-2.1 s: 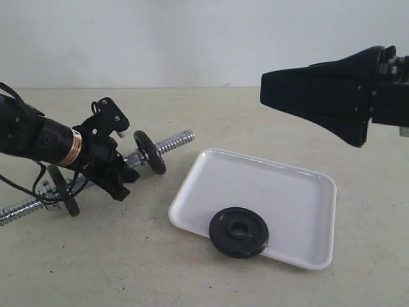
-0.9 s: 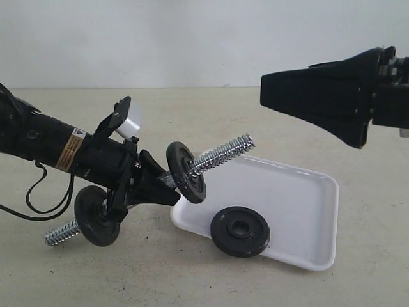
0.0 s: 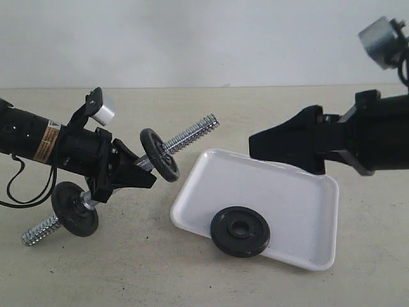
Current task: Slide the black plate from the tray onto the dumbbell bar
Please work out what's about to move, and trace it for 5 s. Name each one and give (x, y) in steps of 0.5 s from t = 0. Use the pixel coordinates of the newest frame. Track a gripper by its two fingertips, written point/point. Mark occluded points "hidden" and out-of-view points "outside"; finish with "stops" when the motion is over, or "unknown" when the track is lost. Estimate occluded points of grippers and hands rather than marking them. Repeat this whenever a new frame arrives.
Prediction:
robot's right gripper: (247, 148)/(291, 148) (253, 168)/(289, 136) (318, 98)/(338, 29) (269, 106)/(262, 32) (263, 127)/(310, 74) (207, 213)/(251, 166) (169, 184)/(229, 163) (165, 179)/(230, 168) (220, 230)/(275, 198) (211, 236)/(261, 205) (209, 234)/(255, 200)

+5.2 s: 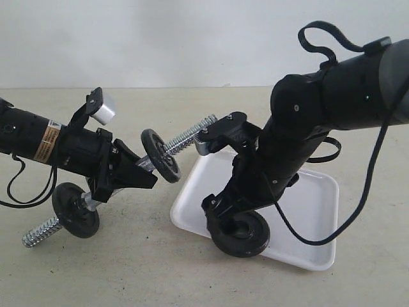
black weight plate: (240, 232) (240, 232) (240, 232) (240, 232) (243, 230) (246, 227) (247, 223) (249, 217) (250, 214) (249, 214) (254, 213)
robot's right gripper: (213, 232)/(258, 197) (212, 239)/(256, 209) (214, 250)/(257, 221) (212, 248)/(257, 223) (220, 244)/(268, 222) (225, 244)/(274, 221) (222, 229)/(272, 208) (229, 224)/(278, 203) (227, 226)/(278, 207) (218, 220)/(271, 209) (229, 222)/(284, 210)

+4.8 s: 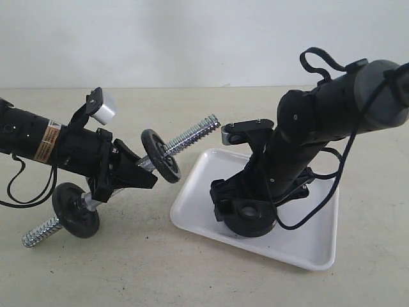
black weight plate: (249, 214) (263, 212) (267, 210) (267, 210) (267, 210) (267, 210) (268, 210) (269, 194) (258, 162) (246, 137) (232, 106)
chrome dumbbell bar with two plates: (119, 182) (119, 182) (119, 182) (119, 182) (119, 182) (119, 182) (119, 182) (112, 181) (97, 176) (80, 178) (76, 186)
robot's left gripper: (156, 173)/(159, 183) (156, 173)/(159, 183) (156, 173)/(159, 183) (156, 173)/(159, 183) (156, 173)/(159, 183) (156, 173)/(159, 183) (156, 173)/(159, 183) (150, 170)/(153, 180) (132, 163)/(136, 171) (110, 164)/(114, 171) (107, 172)/(112, 180)
robot's right gripper: (219, 220)/(272, 209) (241, 226)/(296, 212) (243, 223)/(298, 208) (239, 218)/(293, 203) (240, 219)/(294, 205) (241, 220)/(288, 208) (241, 220)/(288, 208) (241, 201)/(288, 186) (236, 179)/(286, 165) (222, 131)/(264, 141) (203, 91)/(234, 119)

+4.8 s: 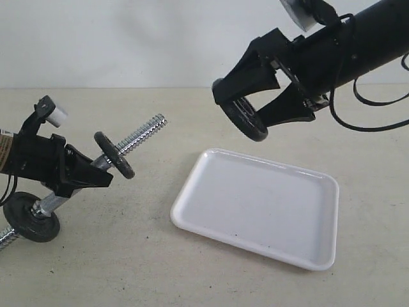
black weight plate: (240, 110) (220, 101) (220, 98) (220, 100) (221, 104) (220, 106) (217, 108) (215, 112) (215, 113) (217, 116) (221, 122)
chrome dumbbell bar with two plates: (73, 186) (80, 186) (96, 172) (110, 175) (120, 177) (124, 176) (123, 169) (122, 162) stops
robot's left gripper: (107, 172)/(112, 180) (117, 175)/(121, 183) (129, 156)/(135, 166) (149, 161)/(154, 172) (160, 165)/(164, 176) (160, 161)/(165, 172) (159, 159)/(165, 169) (153, 145)/(159, 157) (155, 143)/(161, 154) stops
robot's right gripper: (213, 99)/(247, 122) (198, 85)/(226, 113) (198, 82)/(227, 111) (198, 82)/(228, 112) (199, 91)/(228, 120) (199, 91)/(228, 119) (197, 94)/(227, 119) (194, 97)/(224, 123) (194, 101)/(225, 126) (194, 101)/(225, 127) (197, 106)/(228, 130)

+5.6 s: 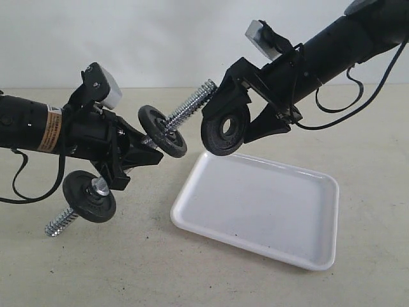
chrome dumbbell bar with two plates: (127, 163) (122, 167) (115, 171) (109, 177) (109, 179) (109, 181) (109, 182) (98, 191) (102, 193) (106, 195) (111, 197)
robot's left gripper: (160, 146)/(166, 157) (160, 146)/(166, 157) (149, 141)/(156, 151) (143, 160)/(148, 172) (142, 163)/(147, 176) (143, 166)/(148, 179) (143, 166)/(148, 179) (132, 174)/(137, 187) (138, 178)/(142, 191) (143, 181)/(147, 195) (148, 184)/(151, 198)

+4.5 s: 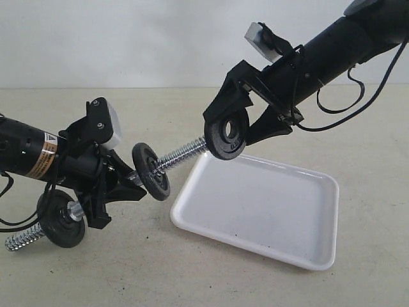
black weight plate: (227, 132) (227, 133) (226, 131) (225, 130) (225, 130) (225, 130) (227, 126) (238, 110) (254, 105) (246, 102) (229, 107)
chrome dumbbell bar with two plates: (106, 195) (111, 197) (112, 196) (114, 194) (110, 193) (107, 196) (117, 193) (117, 190) (116, 181) (114, 175) (115, 173)
robot's left gripper: (143, 181)/(147, 195) (148, 184)/(151, 198) (149, 183)/(153, 196) (151, 181)/(155, 195) (148, 178)/(152, 191) (143, 182)/(147, 196) (154, 182)/(157, 196) (156, 178)/(159, 192) (155, 168)/(158, 181) (153, 162)/(155, 176) (153, 159)/(156, 173)
robot's right gripper: (206, 122)/(239, 141) (206, 122)/(239, 141) (204, 120)/(237, 140) (204, 119)/(237, 140) (204, 118)/(237, 139) (204, 117)/(238, 140) (204, 116)/(238, 140) (213, 101)/(251, 121) (227, 95)/(265, 117) (225, 85)/(261, 111) (199, 93)/(237, 119)

